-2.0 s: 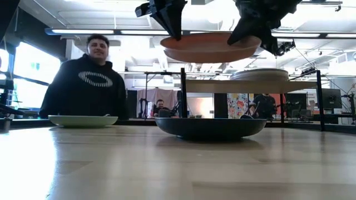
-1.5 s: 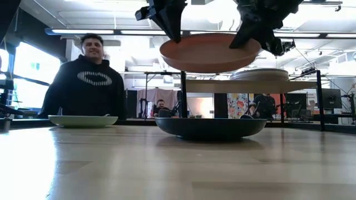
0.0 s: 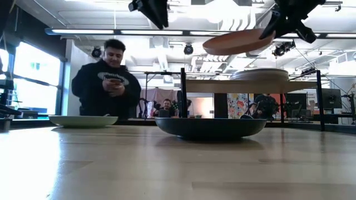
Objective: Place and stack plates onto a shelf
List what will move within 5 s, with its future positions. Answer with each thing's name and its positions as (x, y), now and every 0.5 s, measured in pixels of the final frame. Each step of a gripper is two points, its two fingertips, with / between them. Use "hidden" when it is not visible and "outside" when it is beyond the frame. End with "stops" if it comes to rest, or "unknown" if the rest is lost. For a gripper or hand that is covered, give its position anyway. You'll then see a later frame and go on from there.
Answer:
orange plate: (239, 42) (250, 50) (253, 52) (258, 57) (259, 62) (258, 67) (258, 67) stops
robot's left gripper: (162, 30)/(166, 28) (138, 20)/(140, 20) (109, 4)/(112, 3) outside outside stops
robot's right gripper: (261, 41)/(261, 42) (272, 49)/(273, 49) (274, 49)/(274, 50) (280, 56)/(280, 56) (278, 67)/(279, 67) (276, 70)/(276, 71) (274, 68)/(277, 72) (273, 63)/(277, 68) (272, 64)/(277, 69) (273, 62)/(277, 67) (270, 60)/(273, 65)

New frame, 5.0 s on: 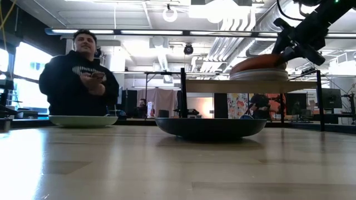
orange plate: (258, 64) (257, 64) (256, 65) (255, 66) (255, 70) (255, 71) (255, 73) stops
robot's right gripper: (270, 60)/(273, 65) (264, 60)/(266, 64) (262, 60)/(263, 63) (261, 58)/(262, 61) (258, 55)/(260, 58) (259, 55)/(262, 59) (256, 62)/(259, 65) (240, 62)/(243, 66) (240, 65)/(243, 69) (247, 67)/(250, 71) (253, 57)/(256, 61)

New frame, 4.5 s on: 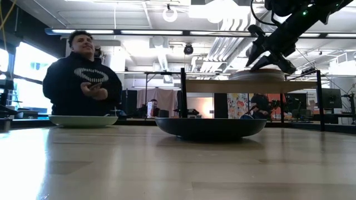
green plate: (83, 121) (83, 121) (83, 121) (83, 121) (83, 121) (83, 121) (83, 121) (83, 121) (82, 121) (70, 118) (80, 93)
robot's left gripper: outside outside (101, 7)/(104, 6) (94, 43)/(98, 44) (96, 74)/(100, 75) (89, 97)/(93, 98) (84, 109)/(88, 111) (79, 115)/(82, 117) (78, 124)/(80, 125) (77, 120)/(77, 120) (87, 92)/(87, 92)
robot's right gripper: (247, 67)/(250, 71) (253, 57)/(256, 61) (238, 36)/(240, 42) (237, 35)/(239, 41) (237, 30)/(239, 36) (240, 35)/(242, 41) (242, 40)/(244, 46) stops

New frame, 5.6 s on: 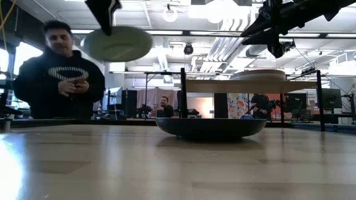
green plate: (117, 44) (141, 28) (155, 29) (166, 30) (168, 28) (170, 25) (172, 25) (173, 26) (181, 27) (197, 34) (207, 44)
robot's left gripper: (109, 36)/(109, 36) (120, 26)/(120, 26) (132, 29)/(131, 29) (139, 34)/(139, 34) (142, 32)/(142, 32) (144, 31)/(144, 31) (146, 31)/(146, 31) (149, 33)/(146, 37) (148, 31)/(146, 36) (147, 28)/(149, 32) (146, 30)/(149, 33)
robot's right gripper: (241, 37)/(242, 43) (234, 11)/(234, 17) outside (209, 15)/(212, 21) (197, 23)/(200, 29) (195, 27)/(197, 30) (196, 29)/(196, 29) (198, 31)/(198, 31) (204, 36)/(204, 36) (223, 38)/(223, 38) (227, 48)/(227, 48)

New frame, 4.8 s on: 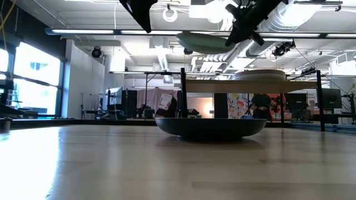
green plate: (205, 43) (210, 45) (210, 58) (213, 67) (214, 73) stops
robot's right gripper: (227, 46)/(227, 46) (230, 56)/(230, 56) (230, 65)/(230, 65) (233, 72)/(233, 72) (238, 76)/(238, 76) (235, 71)/(235, 71) (235, 72)/(235, 72) (234, 71)/(235, 72) (232, 69)/(235, 71) (240, 73)/(243, 75) (243, 63)/(246, 65)

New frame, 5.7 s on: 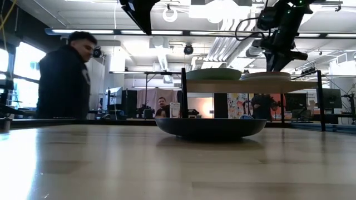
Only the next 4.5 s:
robot's left gripper: (146, 32)/(150, 35) (146, 32)/(150, 35) (146, 32)/(150, 35) (151, 31)/(155, 33) (151, 31)/(155, 33) (151, 31)/(155, 33) (151, 31)/(155, 34) (151, 32)/(155, 34) (150, 50)/(157, 48) (149, 89)/(157, 88)
robot's right gripper: (268, 76)/(272, 77) (280, 70)/(284, 71) (270, 61)/(274, 63) (238, 51)/(241, 54) (231, 65)/(235, 67) (232, 70)/(235, 72) (238, 73)/(241, 75) (233, 59)/(236, 61) (238, 21)/(240, 25) (248, 5)/(249, 9)

